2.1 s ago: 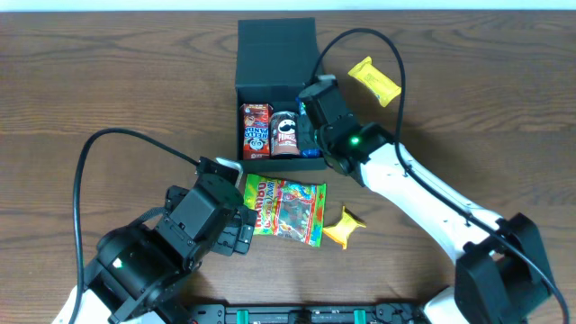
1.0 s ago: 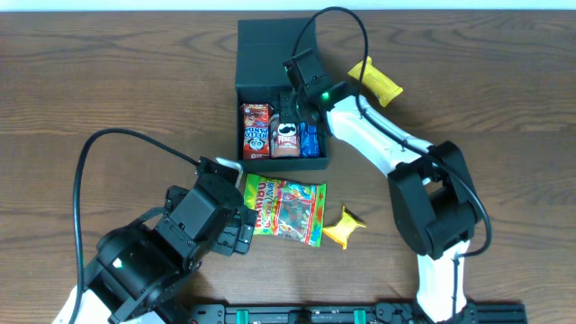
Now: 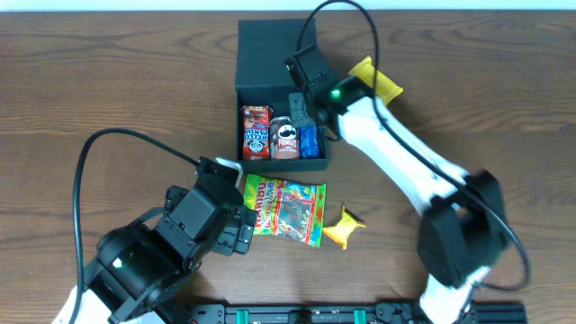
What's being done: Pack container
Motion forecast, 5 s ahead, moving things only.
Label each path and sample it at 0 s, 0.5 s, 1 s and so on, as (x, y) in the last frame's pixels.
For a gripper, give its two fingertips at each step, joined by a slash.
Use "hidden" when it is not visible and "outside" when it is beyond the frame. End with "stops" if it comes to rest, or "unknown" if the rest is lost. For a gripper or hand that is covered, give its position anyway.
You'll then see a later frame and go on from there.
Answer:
small yellow candy packet: (344, 228) (344, 228) (344, 228) (344, 228) (343, 228) (343, 226) (345, 221) (347, 178) hidden (308, 103) (294, 104)
robot's right gripper: (308, 107)/(308, 107) (346, 158)/(354, 159) (339, 211)/(370, 223) (329, 223)/(359, 239) (330, 220)/(354, 232) (336, 220)/(347, 224) (341, 213)/(350, 216) (339, 165)/(349, 166) (322, 97)/(331, 94) (303, 100)/(309, 94) (291, 101)/(296, 94)

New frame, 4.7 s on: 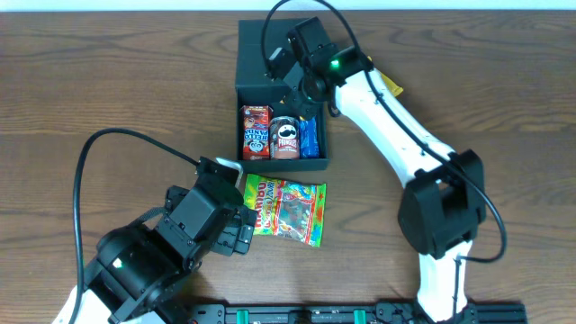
small yellow candy packet: (300, 103) (290, 104) (287, 110) stops
robot's right gripper: (296, 100)/(301, 93) (288, 105)/(291, 97) (284, 113)/(292, 92) (290, 96)/(290, 96) (300, 112)/(302, 108) (347, 103)/(350, 98) (374, 89)/(385, 74) (380, 89)/(405, 59) (365, 96)/(389, 69) (359, 86)/(383, 59) (364, 81)/(389, 56)

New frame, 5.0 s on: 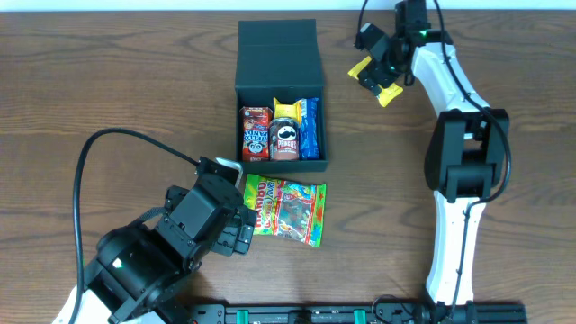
long yellow snack packet: (375, 81) (377, 80) (377, 82) (368, 83) (356, 77) (345, 71) (333, 66) (317, 112) (314, 127) stops
robot's right gripper: (364, 81)/(389, 56) (362, 85)/(385, 64) (366, 87)/(380, 74) (359, 86)/(367, 79) (361, 80)/(367, 75) (360, 54)/(365, 50) (323, 67)/(329, 62) (307, 123)/(313, 119) (318, 131)/(330, 119) (317, 131)/(326, 117) (317, 130)/(321, 123)

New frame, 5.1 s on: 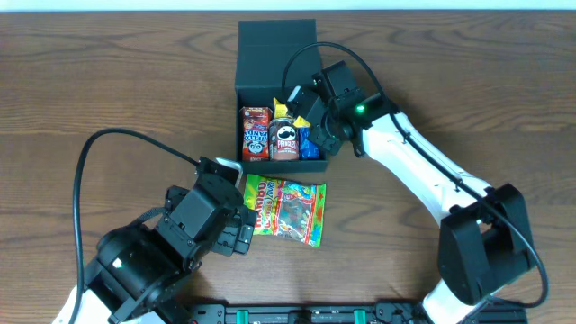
robot's right gripper: (318, 129)/(321, 125) (317, 128)/(317, 128) (310, 122)/(310, 122) (315, 137)/(315, 137) (309, 142)/(309, 142) (313, 146)/(313, 146) (311, 147)/(324, 145) (326, 132)/(349, 127) (378, 146)/(431, 137) (394, 153)/(449, 144) (393, 163)/(446, 153)

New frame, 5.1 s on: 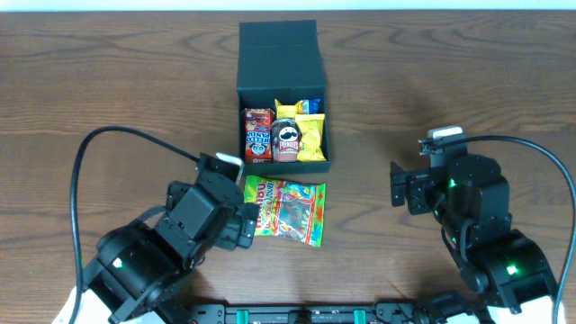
colorful Haribo gummy bag: (284, 210) (284, 210) (284, 210) (284, 210) (284, 210) (285, 208) (287, 205) (286, 207) (277, 216) (267, 224) (260, 229)
robot's left gripper: (201, 190)/(252, 205) (221, 204)/(266, 186) (248, 219)/(273, 179) (278, 244)/(299, 205) (280, 229)/(293, 190) (282, 231)/(294, 192) (288, 229)/(296, 200) (288, 226)/(293, 209) (269, 230)/(274, 224) (263, 234)/(265, 233) (254, 239)/(255, 239)

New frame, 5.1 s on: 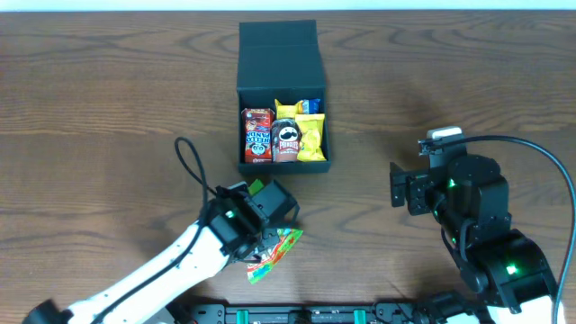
colorful Haribo gummy bag: (258, 230) (263, 209) (270, 159) (272, 127) (274, 131) (270, 129) stops
robot's left gripper: (255, 238)/(255, 237) (257, 214)/(258, 214) (264, 154)/(266, 154) (260, 125)/(262, 125) (268, 136)/(273, 137) (257, 127)/(268, 130) (246, 118)/(272, 126) (262, 120)/(262, 120) (262, 130)/(263, 130) (256, 135)/(257, 135) (253, 104)/(254, 104)

